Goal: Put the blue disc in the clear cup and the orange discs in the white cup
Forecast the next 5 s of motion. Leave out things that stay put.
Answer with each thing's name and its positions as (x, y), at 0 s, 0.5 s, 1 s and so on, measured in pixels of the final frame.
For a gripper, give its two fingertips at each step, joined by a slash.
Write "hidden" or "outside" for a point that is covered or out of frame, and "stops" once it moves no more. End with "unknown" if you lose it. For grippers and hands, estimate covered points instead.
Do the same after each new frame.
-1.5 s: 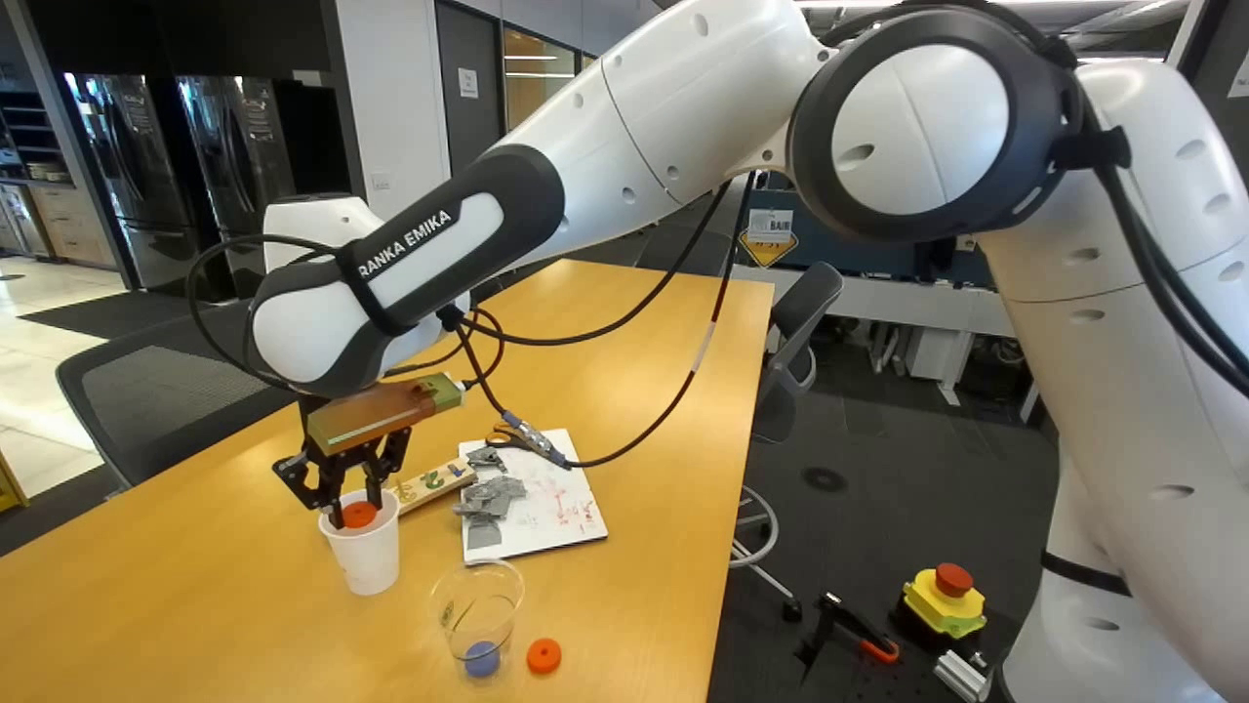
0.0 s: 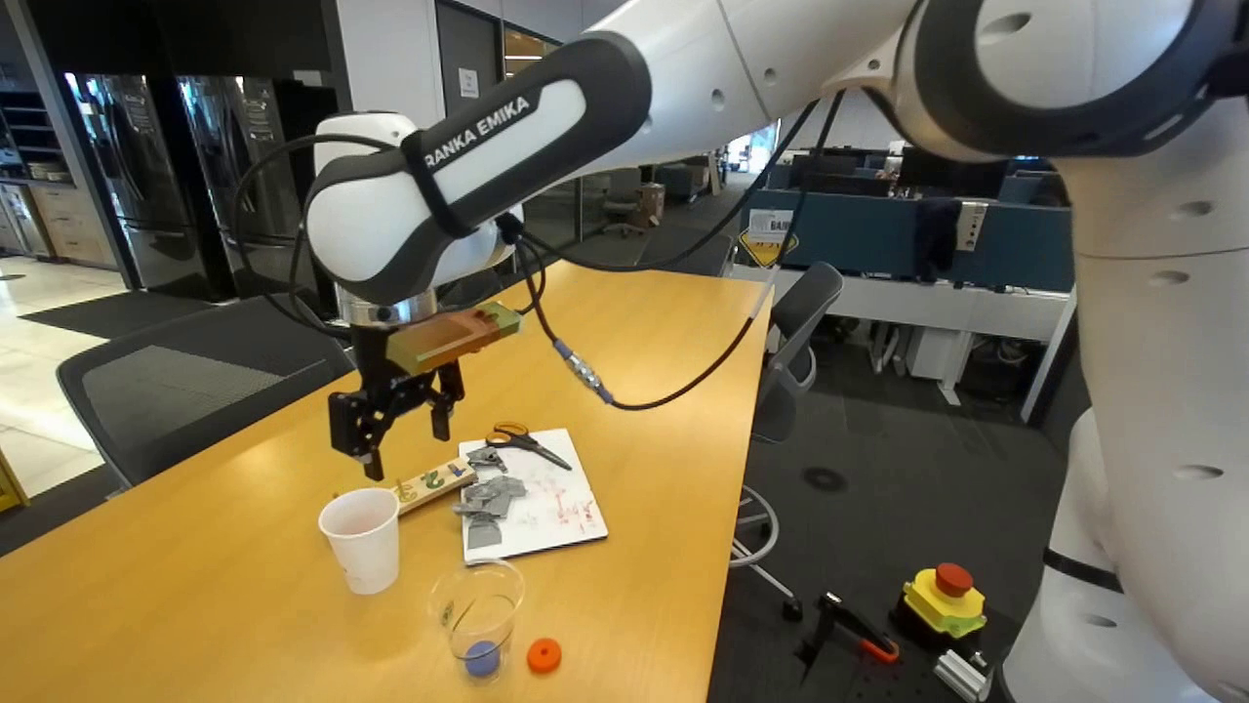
orange disc: (543, 656) (543, 656) (543, 656) (543, 656) (543, 656) (543, 656) (543, 656) (543, 656) (543, 656) (548, 656) (560, 610)
gripper: (442, 437)/(382, 474) (555, 434)/(521, 474) (595, 498)/(579, 548) (596, 557)/(596, 616) (573, 578)/(585, 647) (562, 595)/(578, 667) (545, 610)/(558, 681) (538, 622)/(550, 692) (537, 634)/(545, 693) (540, 641)/(543, 673) (560, 606)/(558, 636)

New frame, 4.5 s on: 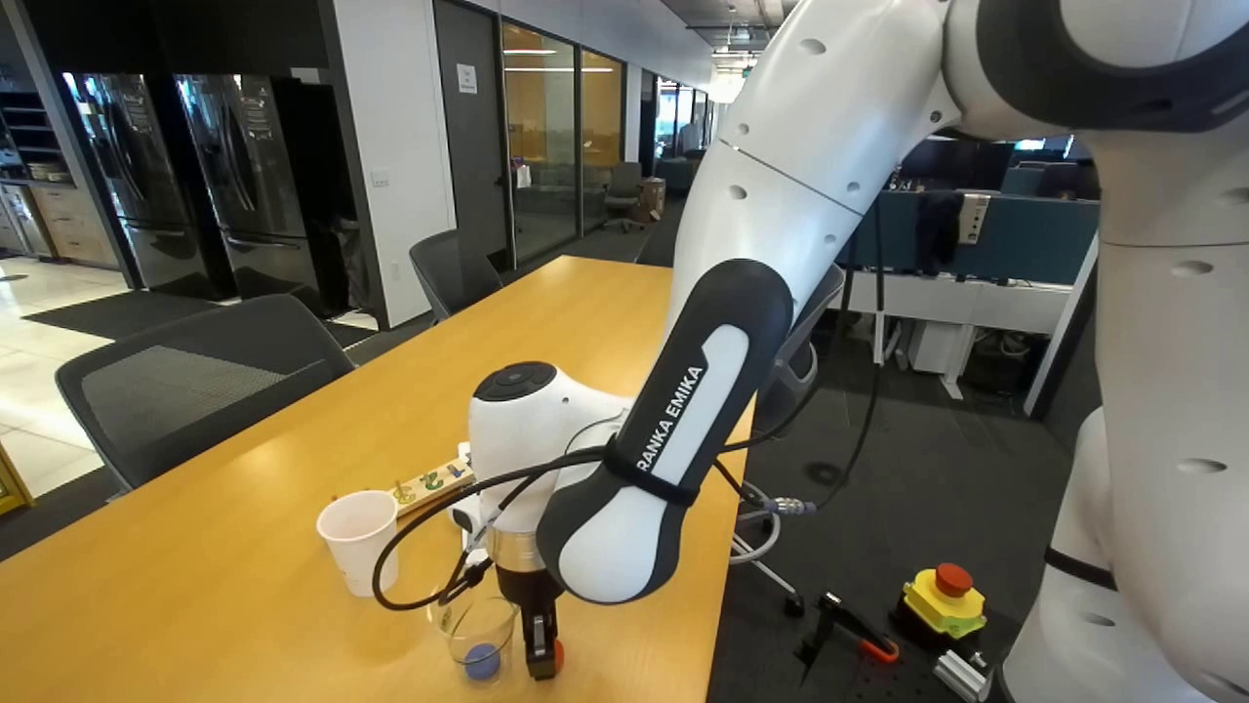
orange disc: (548, 656) (561, 607) (498, 558) (429, 510) (379, 502) (362, 502) hidden hidden hidden hidden hidden
gripper: (541, 641)/(544, 673) (560, 599)/(558, 628) (528, 489)/(518, 514) (437, 480)/(418, 505) (386, 490)/(365, 514) (369, 491)/(347, 513) (390, 479)/(346, 525) (465, 428)/(417, 472) (594, 403)/(549, 445) (709, 367)/(661, 403) (786, 357)/(738, 387)

